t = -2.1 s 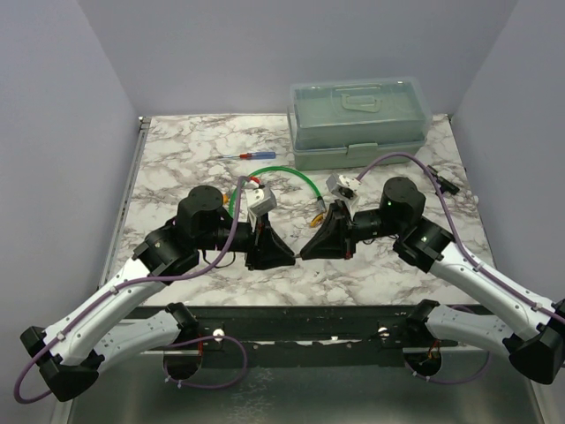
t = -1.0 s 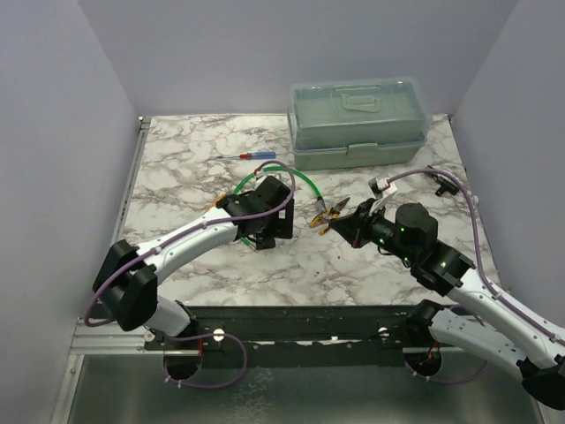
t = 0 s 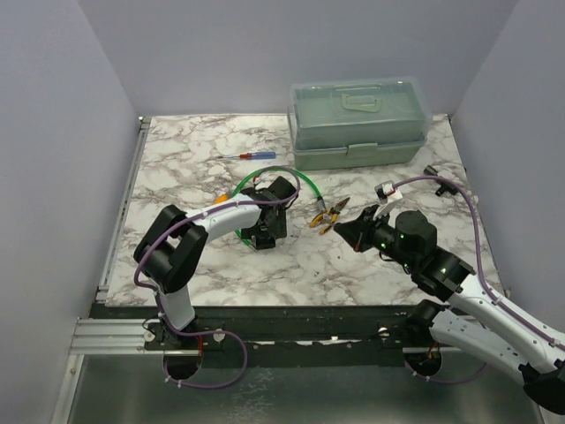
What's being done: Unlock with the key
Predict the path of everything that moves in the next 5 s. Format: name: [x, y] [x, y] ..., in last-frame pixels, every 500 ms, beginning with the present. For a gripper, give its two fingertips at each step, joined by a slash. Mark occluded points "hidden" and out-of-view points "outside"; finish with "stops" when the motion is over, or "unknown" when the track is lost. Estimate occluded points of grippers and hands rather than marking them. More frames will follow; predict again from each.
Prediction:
black padlock: [264, 239] [264, 239] [271, 233] [277, 214] [262, 232] [259, 227] [258, 231] [262, 234] [269, 232] [274, 232] [281, 234]
small key: [335, 227] [335, 226] [335, 224] [336, 221] [325, 225] [305, 229] [295, 233] [300, 233] [303, 235] [301, 235] [307, 235]
robot's left gripper: [252, 237]/[276, 236] [257, 240]/[274, 238] [264, 233]/[281, 231] [269, 210]/[284, 203] [261, 232]/[269, 220] [257, 230]/[259, 216] [259, 231]/[258, 216] [261, 240]/[261, 225] [269, 234]/[269, 220] [277, 235]/[278, 220] [276, 238]/[278, 223]
robot's right gripper: [337, 225]/[337, 225] [337, 225]/[338, 225] [339, 223]/[339, 223] [342, 220]/[342, 220] [329, 224]/[330, 224] [311, 227]/[311, 227] [296, 232]/[297, 232] [308, 234]/[308, 234] [312, 235]/[312, 235] [305, 237]/[305, 237] [304, 235]/[304, 235]

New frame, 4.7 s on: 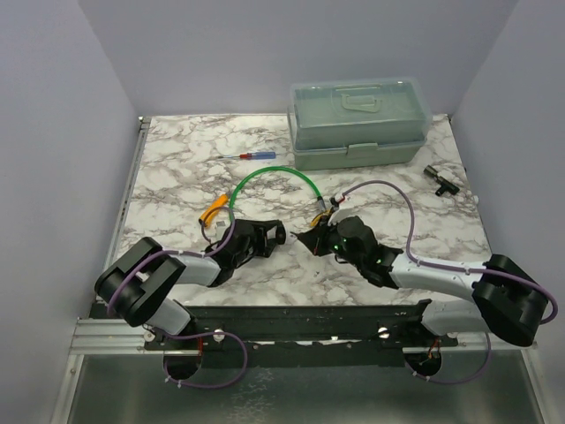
black padlock: [275, 233] [285, 235] [296, 237] [303, 237] [303, 237] [300, 237] [299, 238] [300, 238] [298, 241] [289, 243] [286, 231]
small key: [297, 235] [314, 235] [331, 236] [338, 237] [345, 235] [349, 236] [351, 236] [353, 237] [352, 238] [342, 235] [322, 227]
robot's left gripper: [278, 236]/[277, 222] [278, 235]/[286, 222] [289, 239]/[301, 229] [287, 241]/[311, 230] [286, 239]/[311, 231] [282, 242]/[306, 234] [286, 241]/[309, 234] [292, 239]/[308, 235] [290, 242]/[306, 236] [283, 249]/[295, 238] [288, 234]/[293, 219]
robot's right gripper: [300, 235]/[301, 235] [316, 234]/[316, 234] [335, 236]/[335, 236] [342, 236]/[342, 236] [350, 235]/[350, 235] [354, 237]/[354, 237] [356, 237]/[356, 237] [358, 238]/[359, 238] [357, 241]/[358, 241] [347, 234]/[347, 234] [324, 227]/[324, 227]

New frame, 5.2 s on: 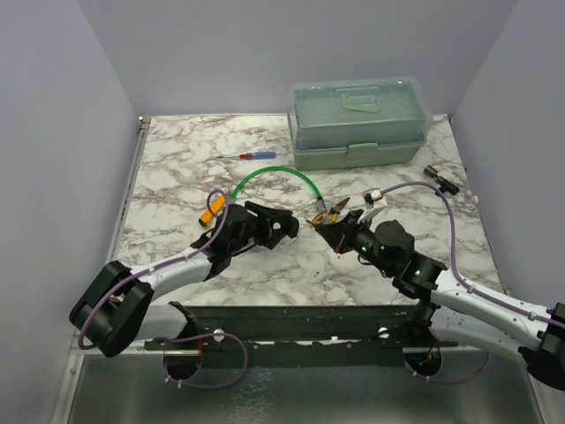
black padlock: [286, 225] [282, 223] [281, 220] [281, 220] [281, 220] [280, 220] [279, 219] [276, 216] [274, 216] stops
small key: [313, 225] [305, 223] [301, 226] [299, 227] [298, 228] [297, 227] [296, 225] [292, 222] [289, 223] stops
robot's left gripper: [288, 227]/[290, 212] [287, 224]/[286, 208] [285, 221]/[283, 205] [285, 221]/[283, 206] [285, 221]/[283, 206] [285, 222]/[282, 206] [284, 221]/[281, 205] [281, 218]/[278, 203] [278, 219]/[275, 203] stops
robot's right gripper: [319, 226]/[319, 226] [312, 225]/[312, 225] [306, 226]/[306, 226] [303, 228]/[303, 228] [302, 227]/[302, 227] [300, 227]/[300, 227] [299, 225]/[299, 225] [295, 222]/[295, 222] [291, 222]/[291, 222] stops

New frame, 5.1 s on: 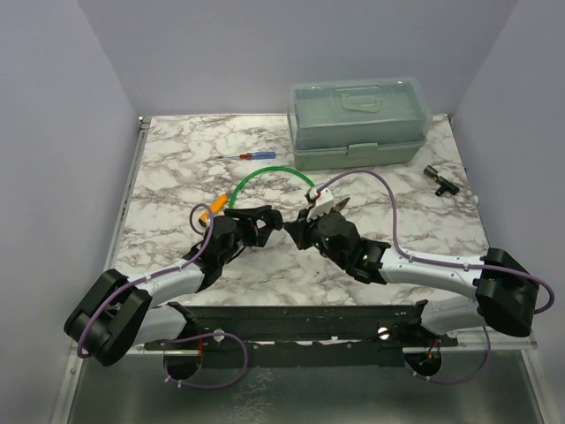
robot's right gripper: [287, 223]/[288, 223] [285, 227]/[285, 227] [289, 227]/[289, 227] [298, 230]/[298, 230] [291, 232]/[291, 232] [285, 229]/[286, 229] [284, 228]/[284, 228] [283, 229]/[284, 229] [282, 227]/[282, 227] [278, 228]/[278, 227] [276, 229]/[276, 228]

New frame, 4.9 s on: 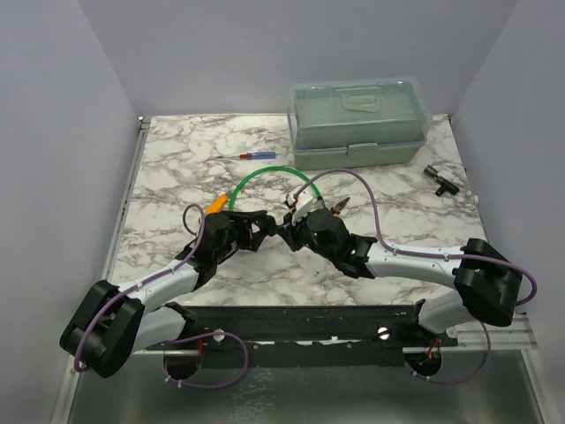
black padlock: [265, 224] [265, 224] [265, 224] [266, 225] [265, 226] [266, 227] [266, 225] [266, 222] [271, 211] [281, 205] [287, 201]
small key: [278, 229] [278, 229] [278, 229] [279, 229] [278, 231] [278, 231] [277, 230] [277, 226] [282, 218] [292, 213] [298, 209]
robot's left gripper: [268, 228]/[266, 212] [268, 228]/[266, 212] [268, 227]/[267, 211] [269, 228]/[267, 212] [269, 229]/[268, 213] [268, 231]/[268, 214] [268, 229]/[268, 213] [268, 225]/[269, 209] [273, 215]/[275, 200] [282, 208]/[285, 193] [288, 204]/[292, 190]
robot's right gripper: [276, 228]/[276, 228] [276, 228]/[277, 228] [278, 228]/[278, 227] [279, 228]/[279, 228] [276, 228]/[277, 228] [276, 228]/[276, 228] [275, 227]/[275, 227] [275, 225]/[275, 225] [281, 216]/[281, 216] [289, 211]/[290, 211] [296, 209]/[296, 209]

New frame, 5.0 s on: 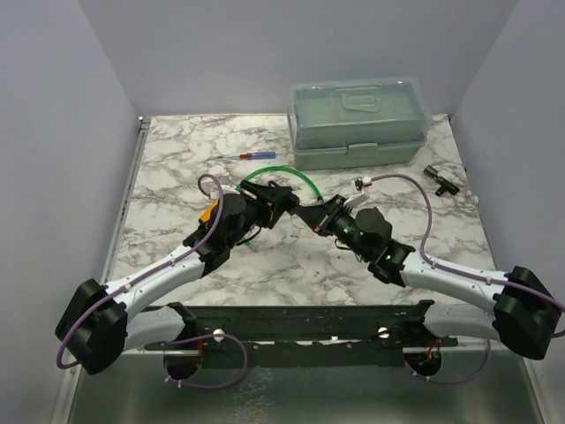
black padlock: [287, 201] [288, 201] [290, 220] [291, 224] [293, 226] [294, 223] [296, 224] [309, 224] [305, 237] [301, 245] [298, 244]
robot's left gripper: [288, 204]/[292, 190] [289, 204]/[292, 191] [289, 222]/[295, 210] [289, 227]/[296, 215] [291, 229]/[299, 217] [293, 227]/[300, 214] [294, 228]/[301, 215] [290, 230]/[300, 211] [276, 229]/[282, 224] [282, 230]/[287, 231] [288, 231]/[289, 231]
robot's right gripper: [296, 209]/[296, 209] [298, 211]/[298, 212] [291, 226]/[306, 219] [296, 236]/[313, 223] [291, 233]/[307, 223] [290, 225]/[304, 221] [297, 224]/[300, 223] [309, 226]/[315, 225] [310, 239]/[314, 236] [304, 247]/[307, 244] [302, 247]/[304, 243]

